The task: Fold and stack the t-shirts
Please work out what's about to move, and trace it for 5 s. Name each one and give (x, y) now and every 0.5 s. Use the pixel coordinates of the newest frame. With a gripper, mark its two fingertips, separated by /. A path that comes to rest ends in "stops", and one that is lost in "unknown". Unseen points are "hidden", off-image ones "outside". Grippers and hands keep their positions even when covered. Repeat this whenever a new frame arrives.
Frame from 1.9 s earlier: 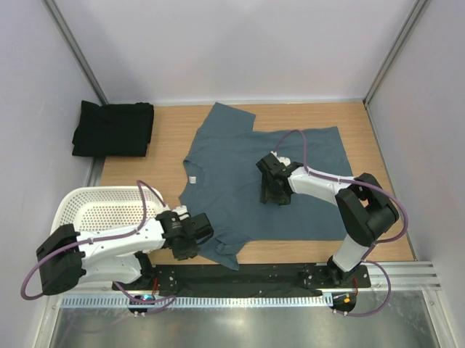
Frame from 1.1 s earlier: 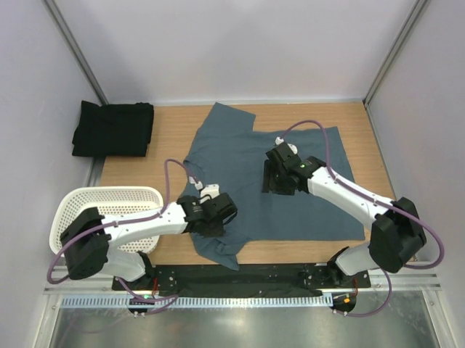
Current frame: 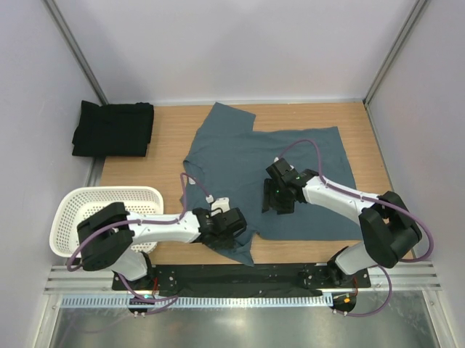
robot's left gripper: (228, 246)/(230, 246) (219, 258)/(221, 258) (208, 262)/(210, 261) (199, 261)/(201, 260) (202, 238)/(207, 237) (218, 254)/(223, 255) (233, 278)/(237, 279) (224, 280)/(228, 282) (218, 184)/(228, 180) (206, 126)/(216, 122) (218, 128)/(228, 124)
robot's right gripper: (263, 210)/(277, 212) (268, 213)/(282, 214) (269, 212)/(283, 214) (271, 212)/(285, 214) (271, 204)/(286, 205) (272, 205)/(288, 206) (275, 210)/(291, 211) (275, 209)/(294, 210) (289, 155)/(308, 163) (303, 142)/(319, 151) (306, 142)/(322, 152)

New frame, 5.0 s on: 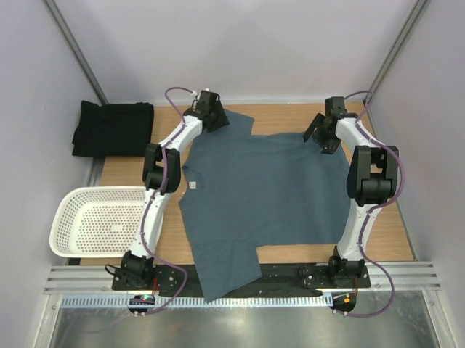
robot's left gripper: (218, 128)/(228, 124) (215, 124)/(224, 117) (213, 121)/(221, 114) (212, 119)/(221, 112) (211, 98)/(223, 92) (198, 119)/(217, 111) (190, 143)/(211, 136) (183, 170)/(204, 162) (191, 239)/(212, 228) (190, 278)/(212, 270) (198, 285)/(215, 279)
robot's right gripper: (306, 142)/(322, 152) (313, 148)/(329, 158) (317, 153)/(333, 162) (319, 151)/(335, 160) (317, 118)/(333, 127) (313, 124)/(328, 132) (318, 122)/(334, 132) (331, 118)/(351, 131) (332, 182)/(355, 198) (332, 195)/(354, 212) (330, 197)/(352, 214)

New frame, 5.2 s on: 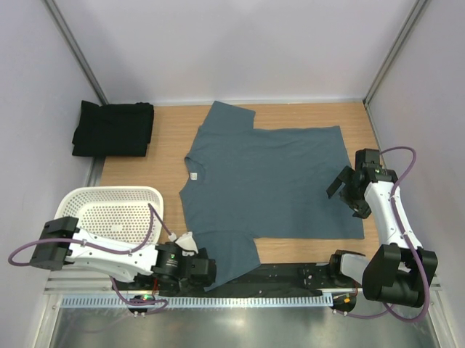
robot's left gripper: (197, 285)/(213, 279) (201, 288)/(214, 283) (207, 287)/(209, 287) (201, 267)/(201, 267) (201, 249)/(201, 249) (206, 265)/(206, 265) (197, 268)/(220, 259) (241, 249)/(263, 250) (244, 253)/(266, 254) (250, 261)/(270, 260) (256, 263)/(275, 264)
robot's right gripper: (331, 197)/(353, 214) (331, 198)/(354, 214) (332, 198)/(354, 214) (336, 201)/(357, 218) (343, 204)/(361, 222) (343, 201)/(362, 219) (338, 188)/(359, 205) (329, 191)/(351, 207) stops

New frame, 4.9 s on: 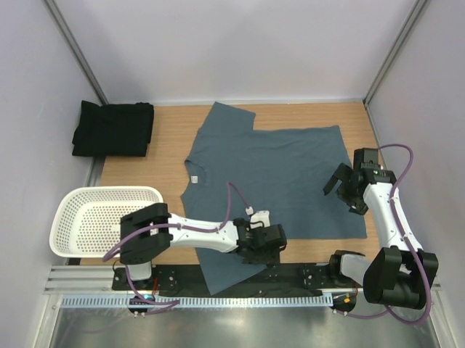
robot's left gripper: (257, 263)/(276, 263) (248, 185)/(271, 181) (203, 141)/(226, 130) (198, 109)/(215, 97) (204, 112)/(218, 102) (212, 124)/(229, 117) (212, 156)/(230, 151) (207, 171)/(224, 167) (213, 156)/(232, 154) (204, 118)/(222, 112) (204, 123)/(221, 117)
robot's right gripper: (327, 194)/(349, 209) (328, 155)/(350, 171) (328, 131)/(347, 146) (327, 122)/(346, 136) (322, 121)/(339, 133) (321, 132)/(339, 144) (320, 149)/(339, 160) (322, 162)/(342, 173) (325, 146)/(345, 157) (331, 137)/(348, 147) (336, 141)/(346, 147)

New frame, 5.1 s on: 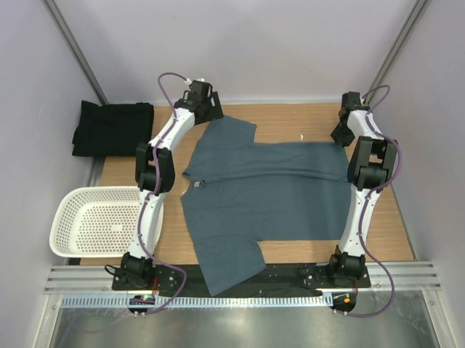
robot's left gripper: (203, 122)/(221, 116) (205, 117)/(222, 112) (211, 118)/(223, 113) (215, 118)/(220, 115) (211, 128)/(211, 128) (199, 141)/(205, 139) (194, 127)/(203, 122) (196, 126)/(205, 122) (199, 128)/(207, 125) (200, 129)/(206, 127) (206, 127)/(206, 127)

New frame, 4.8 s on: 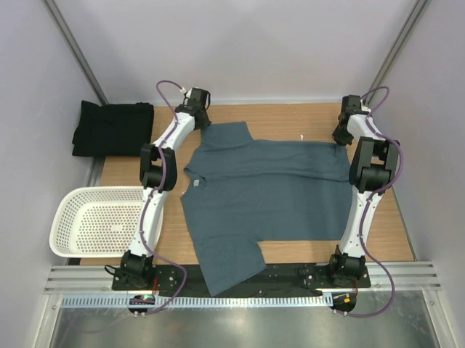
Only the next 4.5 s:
blue-grey t-shirt: (264, 198) (264, 197) (263, 192) (263, 188) (263, 187) (263, 188) (263, 188) (263, 187) (263, 184) (264, 176)
robot's left gripper: (202, 127)/(206, 126) (208, 124)/(208, 124) (208, 96)/(208, 96) (207, 88)/(207, 88) (206, 88)/(206, 88) (207, 88)/(207, 88) (207, 89)/(207, 89) (207, 90)/(207, 90) (211, 82)/(211, 82) (211, 73)/(211, 73)
robot's right gripper: (339, 144)/(340, 145) (339, 145)/(339, 145) (338, 138)/(338, 138) (338, 125)/(338, 125) (334, 128)/(346, 134) (330, 115)/(344, 122) (328, 120)/(339, 125) (330, 125)/(334, 127) (331, 121)/(331, 121) (338, 108)/(338, 108)

